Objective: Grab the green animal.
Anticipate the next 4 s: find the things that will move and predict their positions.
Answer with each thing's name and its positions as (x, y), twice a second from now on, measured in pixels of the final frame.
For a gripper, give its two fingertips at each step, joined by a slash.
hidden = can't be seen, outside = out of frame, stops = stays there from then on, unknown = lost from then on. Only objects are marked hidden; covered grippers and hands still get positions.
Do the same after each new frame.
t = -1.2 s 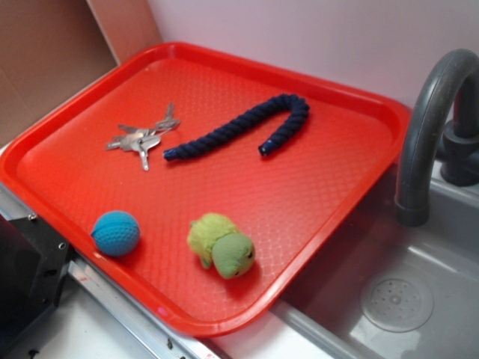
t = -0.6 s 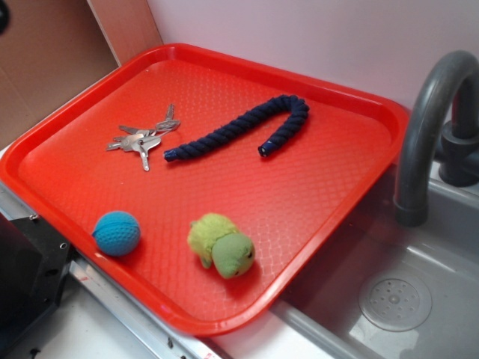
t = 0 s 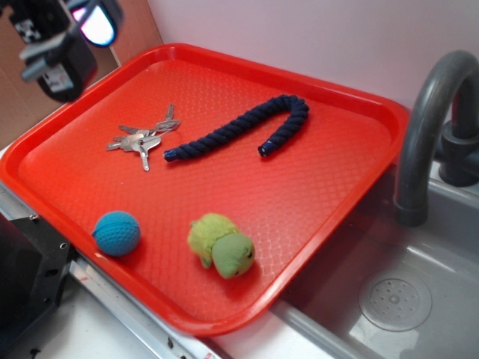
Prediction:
green plush turtle: (222, 245) (222, 245) (222, 245) (222, 245) (223, 247) (224, 250) (198, 204) (133, 85) (94, 13)
robot's right gripper: (119, 49)/(93, 89) (150, 123)/(82, 174) (186, 162)/(120, 210) (217, 193)/(160, 240) (235, 235)/(182, 278) (233, 247)/(190, 281) (226, 236)/(197, 265) (158, 94)/(151, 127) (59, 27)/(71, 37)

